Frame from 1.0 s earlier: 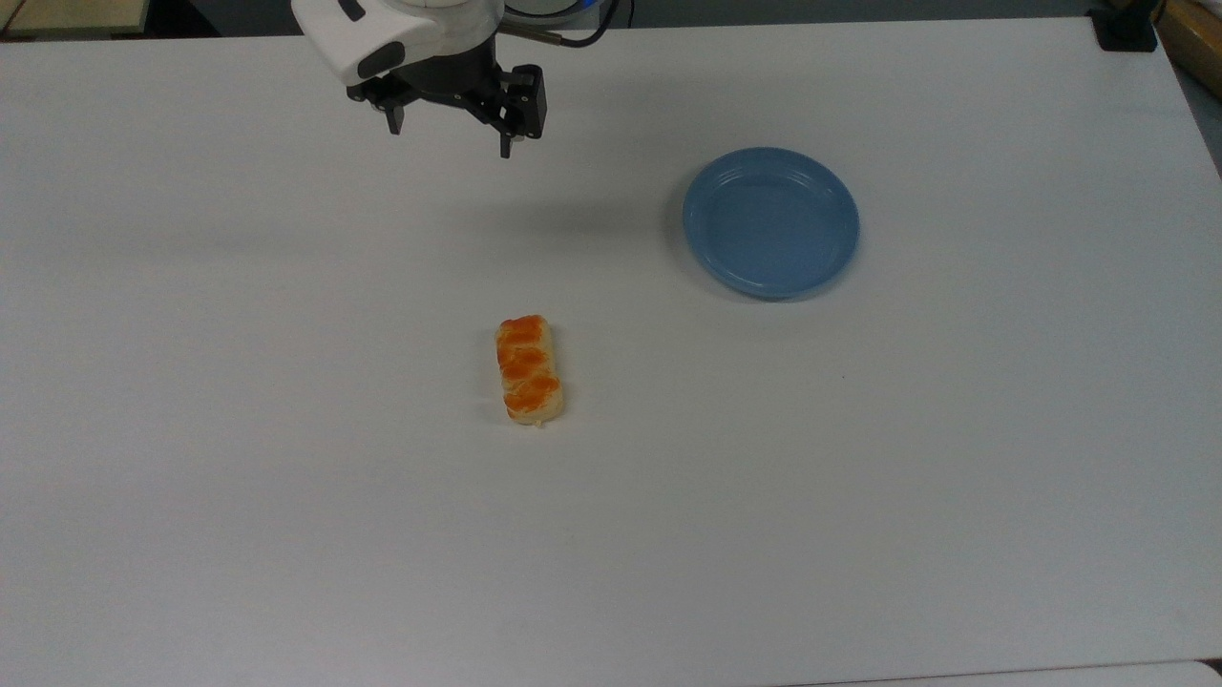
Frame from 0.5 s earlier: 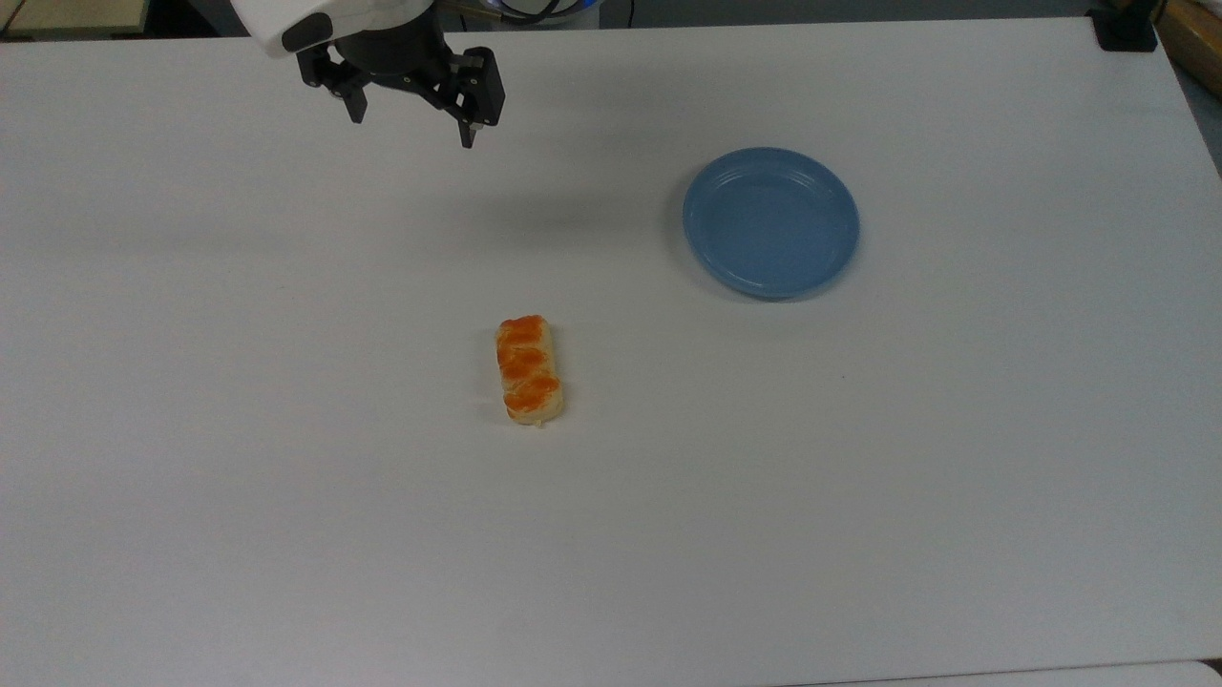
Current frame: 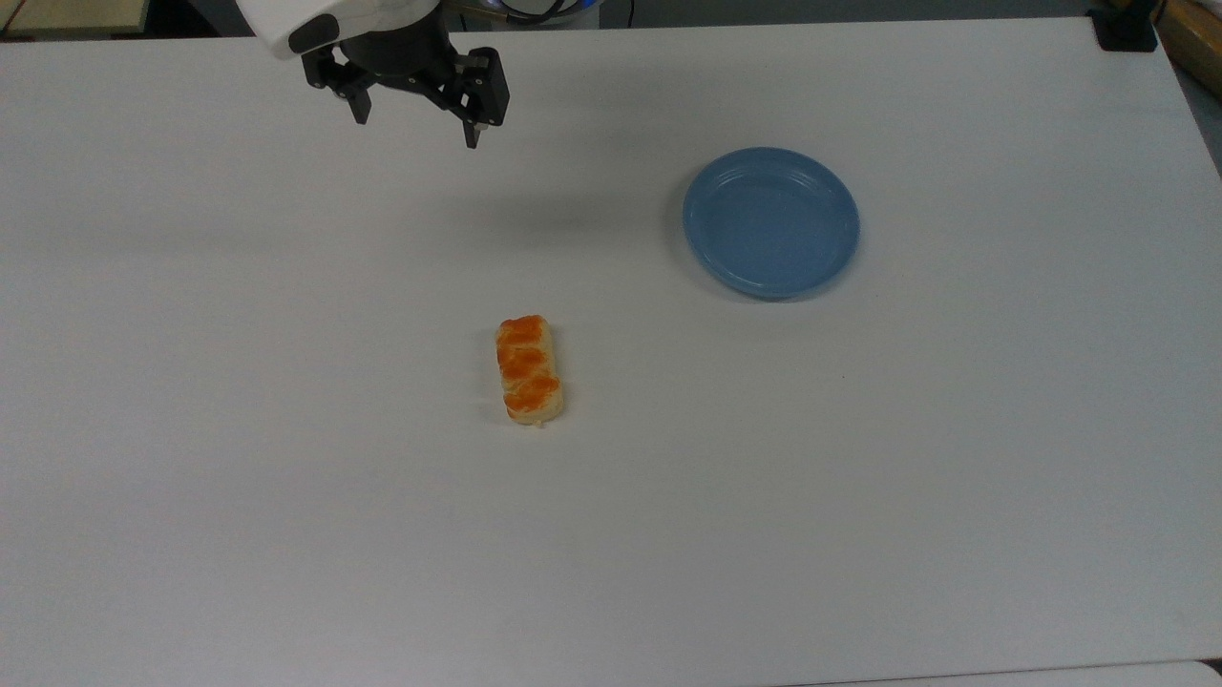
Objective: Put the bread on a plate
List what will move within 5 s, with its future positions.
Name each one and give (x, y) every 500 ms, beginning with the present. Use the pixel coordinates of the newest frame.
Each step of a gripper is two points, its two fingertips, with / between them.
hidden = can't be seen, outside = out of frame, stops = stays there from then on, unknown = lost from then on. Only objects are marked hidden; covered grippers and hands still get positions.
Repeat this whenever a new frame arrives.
toasted bread roll: (529, 370) (529, 370) (529, 370) (529, 370) (529, 370) (529, 370) (531, 374) (556, 319) (698, 224) (808, 201) (824, 231)
gripper: (368, 116)/(467, 138) (371, 117)/(471, 138) (385, 155)/(483, 174) (436, 232)/(532, 242) (460, 311)/(550, 315) (479, 358)/(564, 361) (507, 376)/(548, 377) (518, 331)/(550, 332) (657, 212)/(694, 210) (796, 182)/(830, 179) (797, 236)/(827, 233)

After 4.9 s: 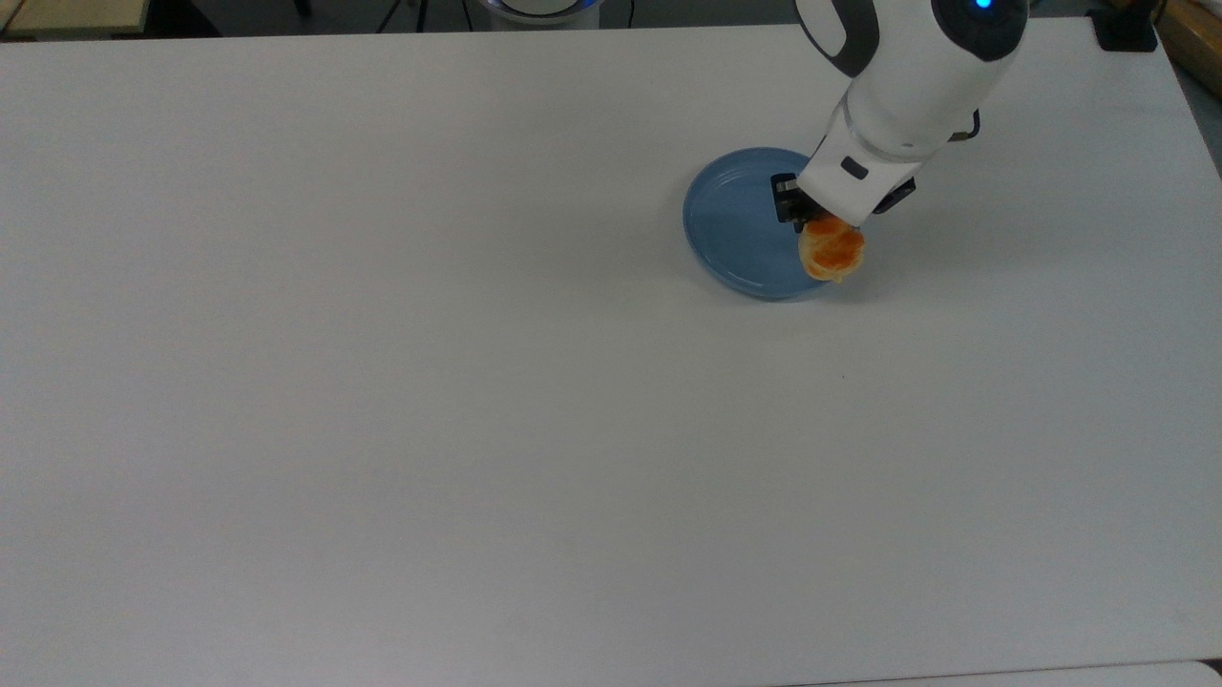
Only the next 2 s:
gripper: (798, 230)/(828, 227) (773, 232)/(839, 231) (748, 229)/(827, 232) (618, 148)/(713, 161) (445, 132)/(543, 154)

